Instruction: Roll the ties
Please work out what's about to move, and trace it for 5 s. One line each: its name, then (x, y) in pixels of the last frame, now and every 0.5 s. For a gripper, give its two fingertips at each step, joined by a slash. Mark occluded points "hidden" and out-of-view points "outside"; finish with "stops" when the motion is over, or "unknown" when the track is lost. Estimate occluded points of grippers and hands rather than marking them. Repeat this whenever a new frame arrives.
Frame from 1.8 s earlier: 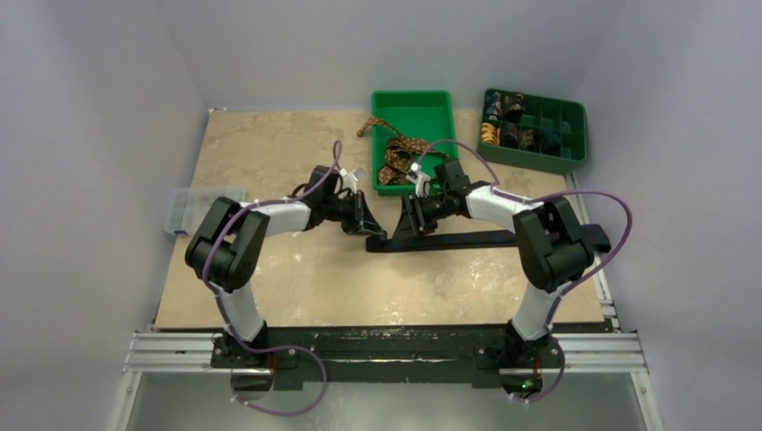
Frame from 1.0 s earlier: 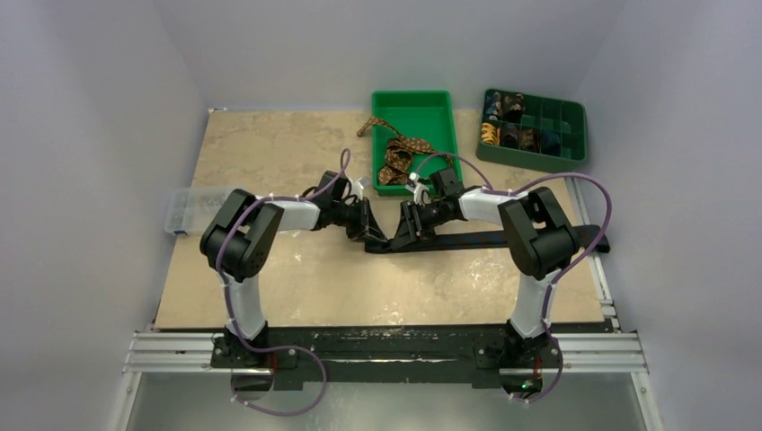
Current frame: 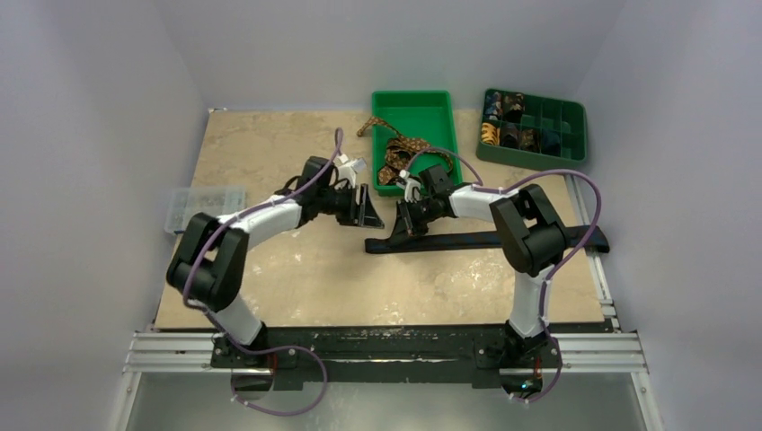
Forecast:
robot's left gripper: (374, 225)/(384, 226) (373, 239)/(375, 260) (382, 238)/(381, 259) (382, 238)/(384, 259) (385, 245)/(385, 253) (382, 243)/(383, 259) (373, 242)/(377, 254) (385, 241)/(387, 247) (391, 242)/(393, 248) stops

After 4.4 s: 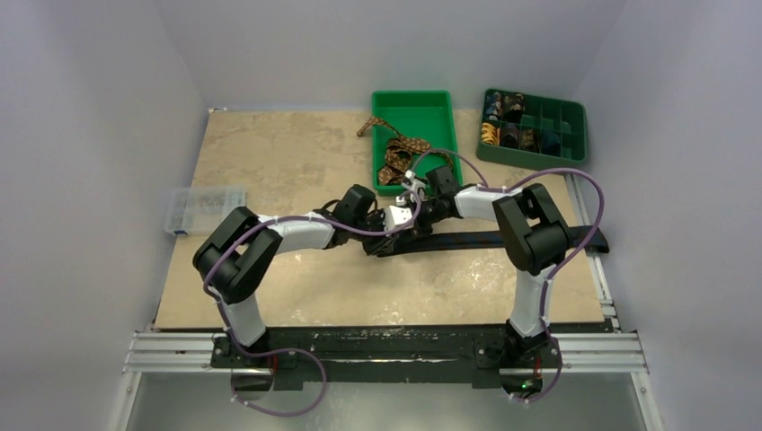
robot's right gripper: (393, 244)/(394, 244) (396, 233)/(399, 234) (392, 240)/(395, 241) (395, 245)/(395, 245) (397, 246)/(397, 246) (401, 240)/(405, 240) (419, 228)/(423, 227) (424, 237)/(426, 237) (421, 230)/(425, 229) (405, 239)/(409, 240) (457, 235)/(459, 234)

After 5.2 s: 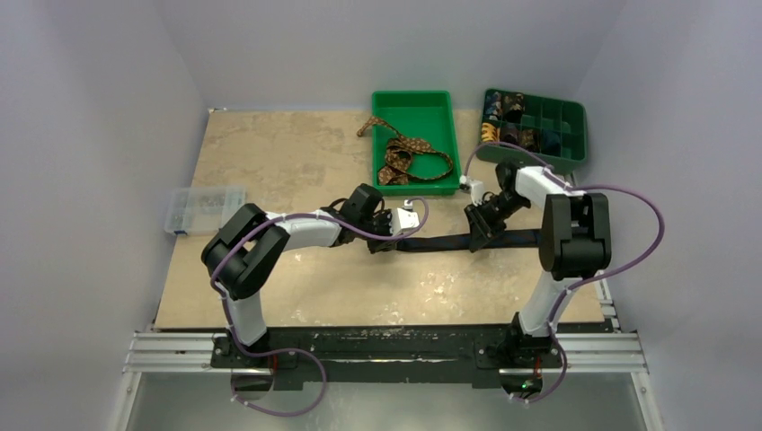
robot's right gripper: (470, 251)/(472, 250) (468, 248)/(472, 247) (413, 240)/(419, 241) (397, 240)/(403, 241) (398, 241)/(399, 241) (398, 242)/(398, 242) (401, 244)/(401, 244) stops

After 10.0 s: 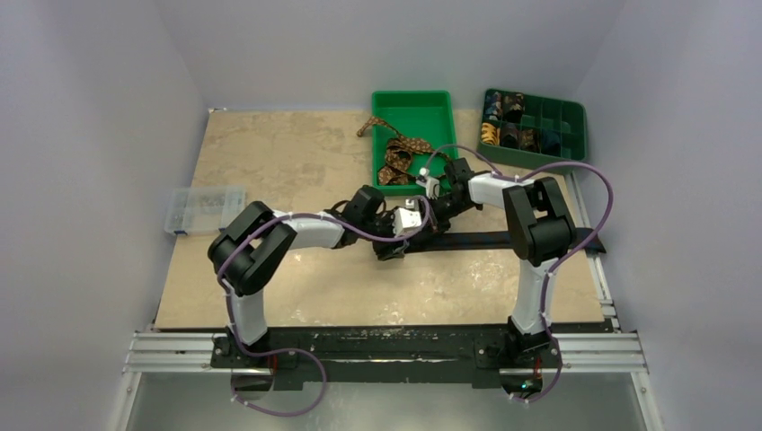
robot's left gripper: (402, 237)/(405, 254) (398, 237)/(402, 248) (417, 235)/(419, 242) (416, 236)/(418, 245) (415, 239)/(417, 247) (414, 240)/(415, 248) (413, 240)/(415, 248) (413, 240)/(415, 248) (412, 234)/(415, 251) (414, 236)/(418, 254) (419, 240)/(420, 246)

